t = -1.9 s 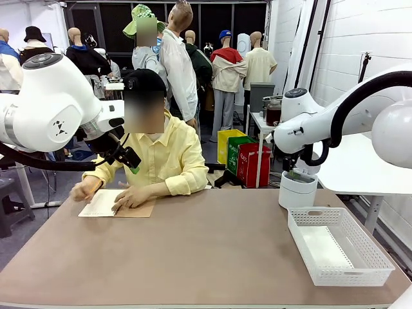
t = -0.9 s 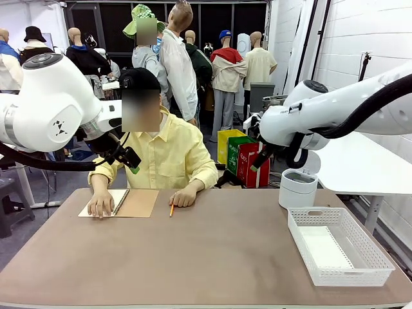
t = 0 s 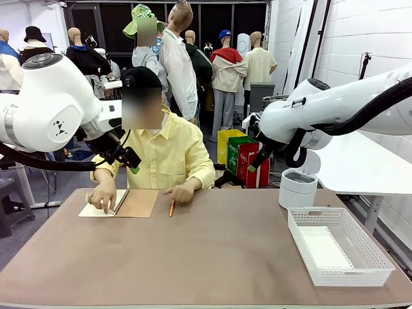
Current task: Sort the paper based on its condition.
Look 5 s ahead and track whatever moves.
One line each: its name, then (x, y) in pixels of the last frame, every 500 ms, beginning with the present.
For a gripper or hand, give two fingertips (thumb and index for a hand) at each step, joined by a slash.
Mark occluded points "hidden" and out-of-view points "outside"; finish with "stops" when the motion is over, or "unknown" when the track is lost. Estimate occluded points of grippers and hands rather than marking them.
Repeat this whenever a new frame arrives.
white notebook page: (103, 201) (105, 200) (110, 198) (120, 184) (119, 182) (121, 182) (129, 180) (145, 178) (155, 176) (164, 175) (158, 174)
hand on the left: (112, 209)/(106, 214) (111, 207)/(105, 216) (120, 202)/(113, 210) (145, 180)/(138, 189) (142, 179)/(136, 184) (128, 183)/(119, 185) (132, 177)/(127, 181) (144, 169)/(140, 173) (154, 167)/(153, 173) (161, 168)/(162, 173) (156, 171)/(164, 185)
hand on the right: (164, 192)/(172, 199) (126, 198)/(121, 209) (127, 200)/(122, 212) (127, 201)/(122, 212) (127, 201)/(122, 212) (127, 201)/(122, 212) (127, 201)/(122, 212) (137, 192)/(131, 205) (154, 177)/(146, 193) (165, 169)/(158, 185) (159, 167)/(158, 171)
robot's right gripper: (262, 158)/(251, 170) (259, 148)/(246, 158) (254, 153)/(243, 165) (254, 158)/(243, 170) stops

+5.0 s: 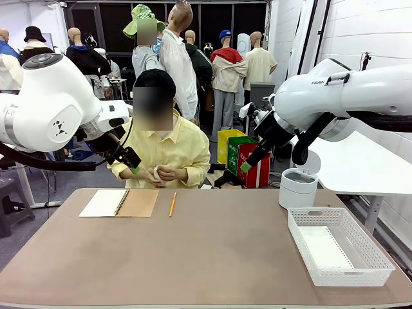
white notebook page: (158, 174) (147, 174) (143, 176) (146, 170) (145, 174) (140, 174) (143, 167) (148, 165) (149, 164) (145, 164) (154, 171)
hand on the left: (156, 171)/(164, 185) (145, 174)/(148, 183) (144, 170)/(149, 181) (147, 163)/(154, 168) (144, 171)/(151, 179) (141, 171)/(144, 178) (142, 163)/(147, 165) (141, 158)/(145, 157) (144, 162)/(149, 168) (142, 167)/(146, 177) (134, 170)/(137, 177)
hand on the right: (159, 167)/(158, 171) (150, 169)/(143, 176) (157, 160)/(152, 165) (146, 168)/(140, 172) (148, 167)/(142, 168) (148, 161)/(146, 170) (147, 158)/(141, 169) (150, 157)/(144, 163) (152, 157)/(143, 162) (147, 159)/(140, 163) (152, 164)/(146, 167)

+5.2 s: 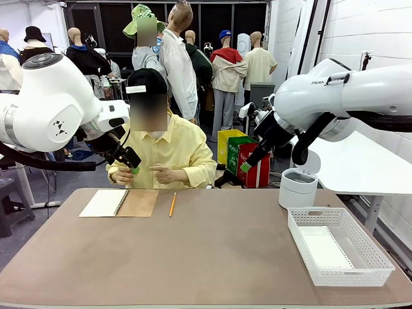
white notebook page: (159, 174) (174, 189) (186, 226) (193, 245) stops
hand on the left: (130, 171)/(133, 177) (132, 174)/(132, 182) (135, 176)/(133, 185) (138, 173)/(138, 182) (142, 168)/(147, 176) (136, 179)/(136, 184) outside outside outside outside outside
hand on the right: (156, 165)/(149, 168) (171, 183)/(167, 188) (180, 218)/(184, 228) (182, 215)/(187, 224) (179, 180)/(177, 186) outside outside outside outside outside outside
robot's right gripper: (254, 158)/(243, 170) (254, 158)/(243, 170) (254, 158)/(243, 170) (254, 158)/(243, 170) (254, 158)/(243, 170) (243, 162)/(235, 176) (223, 173)/(220, 188) (222, 176)/(220, 191) (220, 179)/(218, 194) (208, 200)/(206, 214) (203, 207)/(202, 221)

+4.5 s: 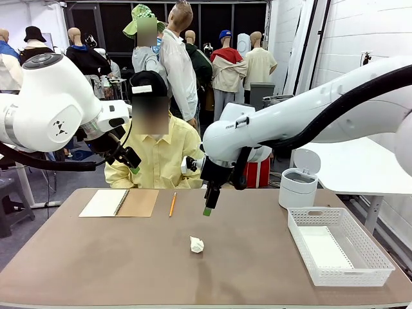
white notebook page: (196, 245) (196, 245) (196, 245) (196, 245) (196, 245) (196, 245) (196, 245) (196, 245) (196, 244) (196, 242) (212, 222)
robot's right gripper: (208, 200)/(206, 214) (203, 207)/(202, 221) (203, 208)/(201, 223) (198, 221)/(197, 236) (197, 230)/(197, 245) (200, 233)/(200, 249) (199, 235)/(199, 252) (198, 238)/(199, 255) (197, 238)/(197, 254) (197, 244)/(196, 251) (206, 231)/(205, 233)

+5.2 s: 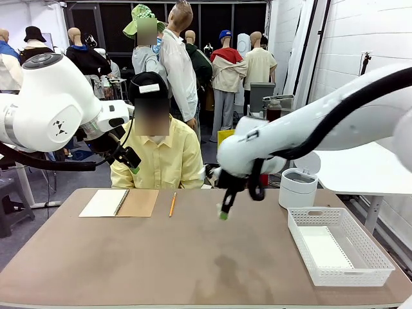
white notebook page: (223, 210) (270, 191) (272, 191) (281, 184) (301, 169) (301, 167) (300, 168) (300, 169) (300, 170) hidden hidden
robot's right gripper: (227, 216)/(226, 218) (273, 198)/(271, 200) (273, 198)/(271, 200) (290, 188)/(287, 190) (304, 172)/(302, 175) (304, 169)/(302, 172) (303, 170)/(301, 173) (303, 169)/(302, 172) (303, 170)/(300, 174) (305, 164)/(298, 176) (304, 161)/(295, 176)

